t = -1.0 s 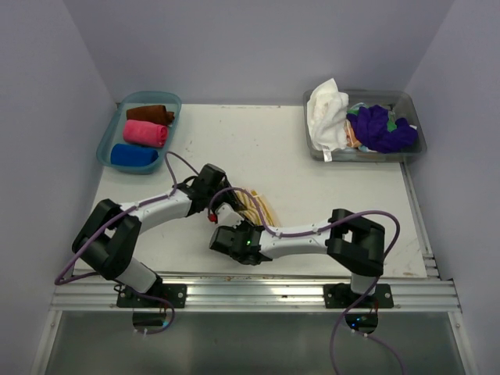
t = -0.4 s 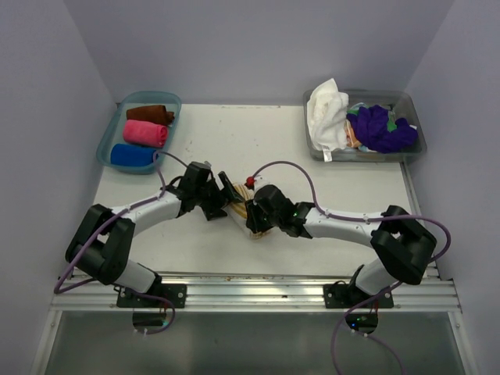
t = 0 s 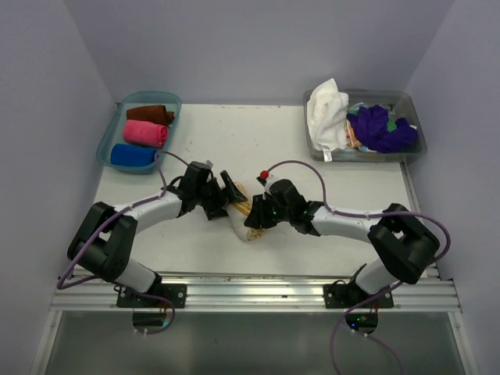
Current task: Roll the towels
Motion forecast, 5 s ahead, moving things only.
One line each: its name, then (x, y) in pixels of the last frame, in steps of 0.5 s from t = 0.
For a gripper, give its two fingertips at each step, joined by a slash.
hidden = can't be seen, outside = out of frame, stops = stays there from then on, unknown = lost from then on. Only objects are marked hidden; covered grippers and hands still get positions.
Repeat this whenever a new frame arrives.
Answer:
yellow and white striped towel: (245, 212) (245, 213) (245, 213) (244, 210) (203, 142) (143, 110) (145, 96) (152, 98) (155, 104) (156, 109) (156, 109)
robot's left gripper: (229, 213)/(246, 200) (230, 214)/(247, 200) (235, 213)/(248, 203) (238, 206)/(242, 202) (197, 139)/(201, 134) (139, 113)/(140, 106) (139, 92)/(140, 86) (151, 101)/(152, 95) (154, 108)/(154, 103) (153, 110)/(153, 105) (152, 114)/(153, 101)
robot's right gripper: (246, 223)/(251, 222) (244, 224)/(249, 223) (244, 223)/(249, 223) (260, 211)/(280, 208) (284, 210)/(307, 210) (279, 213)/(303, 212) (273, 217)/(297, 215) (269, 215)/(292, 213) (269, 214)/(292, 213) stops

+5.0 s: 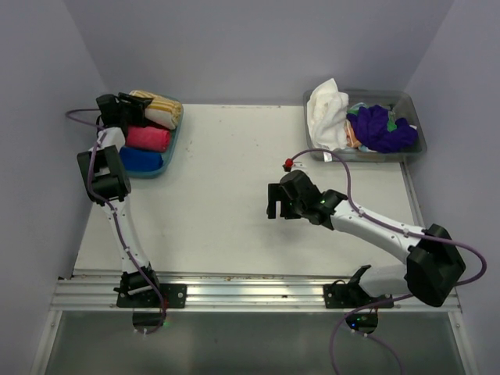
robot's left gripper: (152, 114)/(153, 101) (149, 119)/(150, 101) (148, 123)/(149, 102) (141, 119)/(142, 96) (150, 101)/(152, 81) (166, 105)/(168, 87) (162, 96)/(164, 79) (140, 73)/(144, 57) (142, 103)/(146, 87) (139, 103)/(144, 86) (116, 83)/(129, 64)
robot's right gripper: (268, 211)/(291, 210) (269, 208)/(292, 206) (270, 207)/(293, 205) (269, 207)/(293, 206) (269, 208)/(292, 207) (269, 209)/(293, 208) (271, 208)/(295, 207) (279, 203)/(304, 202) (278, 206)/(302, 205) (277, 206)/(302, 205) (294, 195)/(321, 196)

